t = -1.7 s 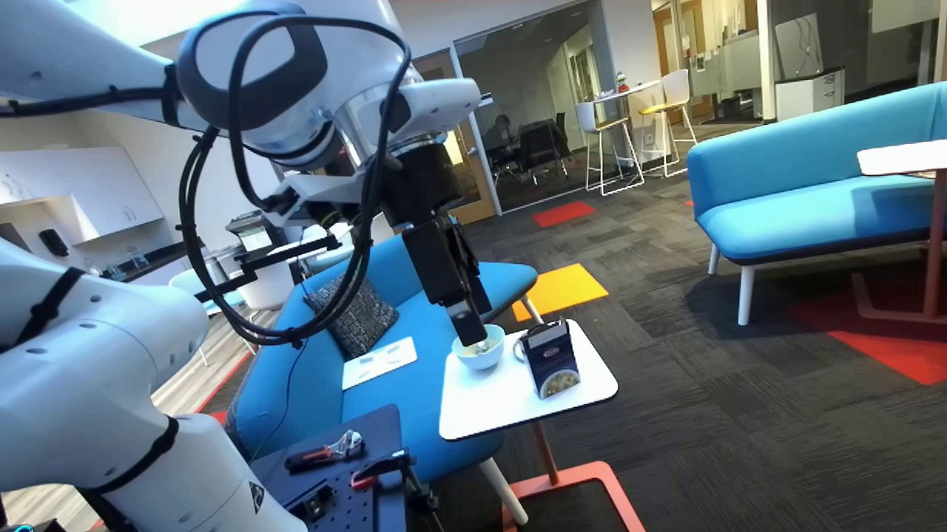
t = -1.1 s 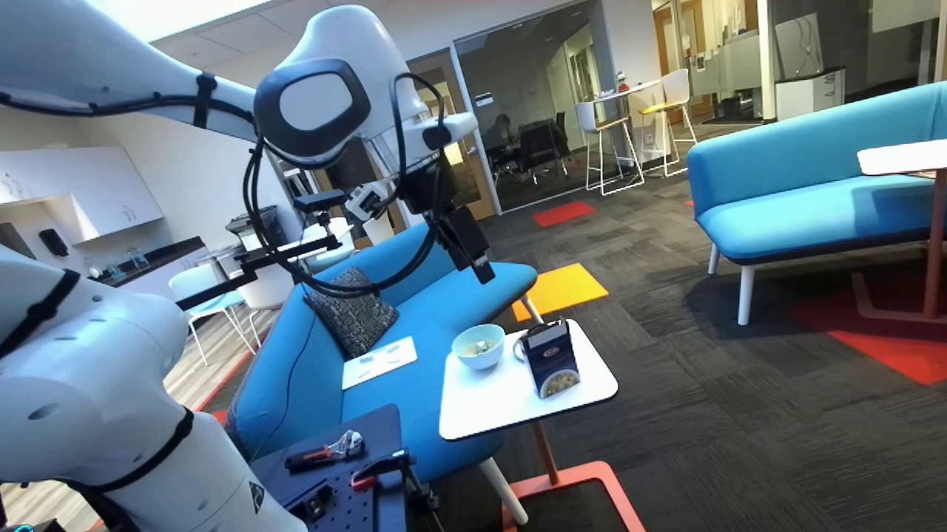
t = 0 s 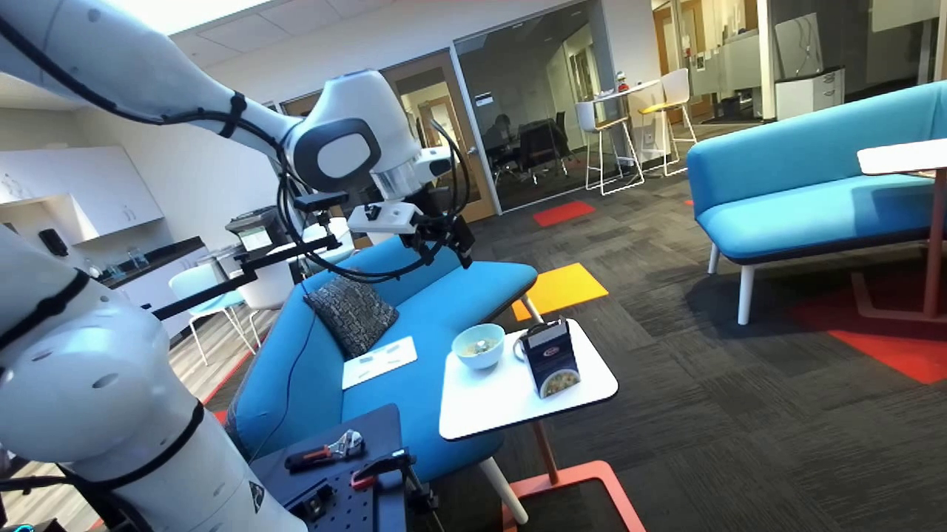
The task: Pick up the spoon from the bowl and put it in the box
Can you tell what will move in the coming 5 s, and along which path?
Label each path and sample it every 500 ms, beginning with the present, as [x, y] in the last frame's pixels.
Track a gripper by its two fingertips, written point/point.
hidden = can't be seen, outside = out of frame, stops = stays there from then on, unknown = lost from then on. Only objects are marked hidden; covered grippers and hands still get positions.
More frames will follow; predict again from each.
gripper: [468, 264]/[433, 262] [457, 280]/[422, 280] [459, 284]/[424, 285] [467, 305]/[433, 313] [464, 324]/[431, 333] [476, 334]/[443, 343] [481, 342]/[448, 350] [489, 345]/[457, 353] [487, 351]/[468, 356] [482, 353]/[476, 355] [484, 342]/[477, 344]

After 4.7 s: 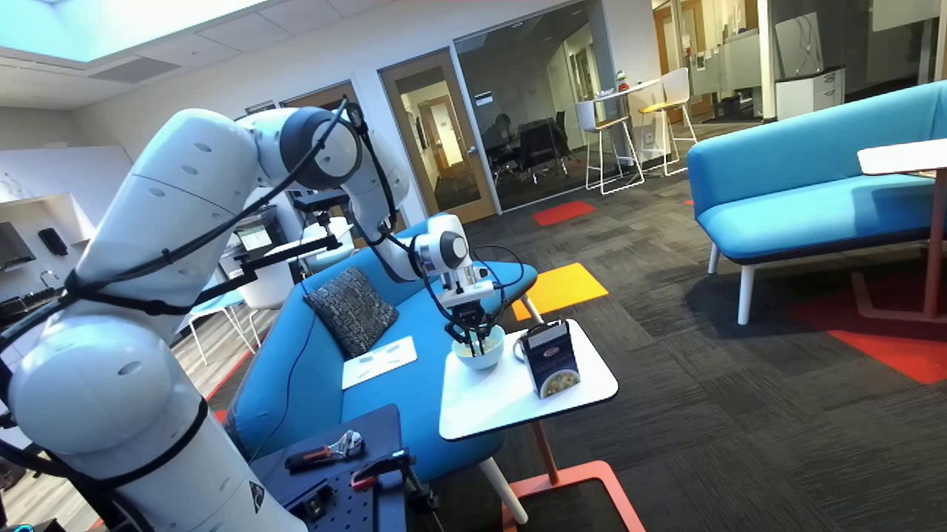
metal spoon: [479, 349] [479, 335] [473, 309] [478, 300] [486, 293] [494, 290] [507, 294] [520, 306] [524, 315] [526, 321] [526, 334]
gripper: [482, 352]/[476, 354] [483, 334]/[477, 336] [474, 306]/[468, 310] [465, 281]/[459, 285] [478, 276]/[471, 282] [477, 279]/[471, 285] [494, 277]/[488, 282] [511, 290]/[504, 295] [517, 298]/[510, 302] [519, 301]/[512, 305] [526, 309]/[516, 314]

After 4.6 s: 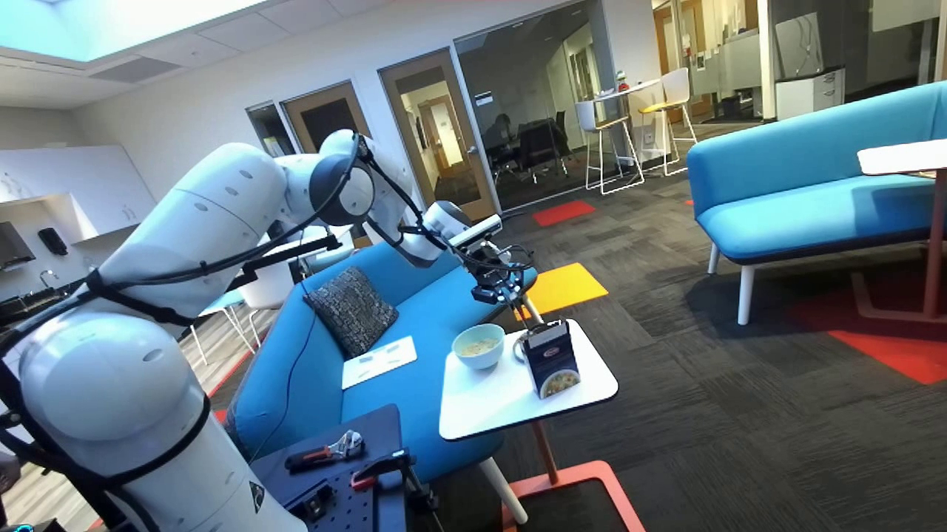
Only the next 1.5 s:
metal spoon: [527, 322] [526, 337] stops
gripper: [520, 303]/[513, 307] [528, 308]/[515, 316] [536, 290]/[506, 309] [528, 261]/[494, 282]

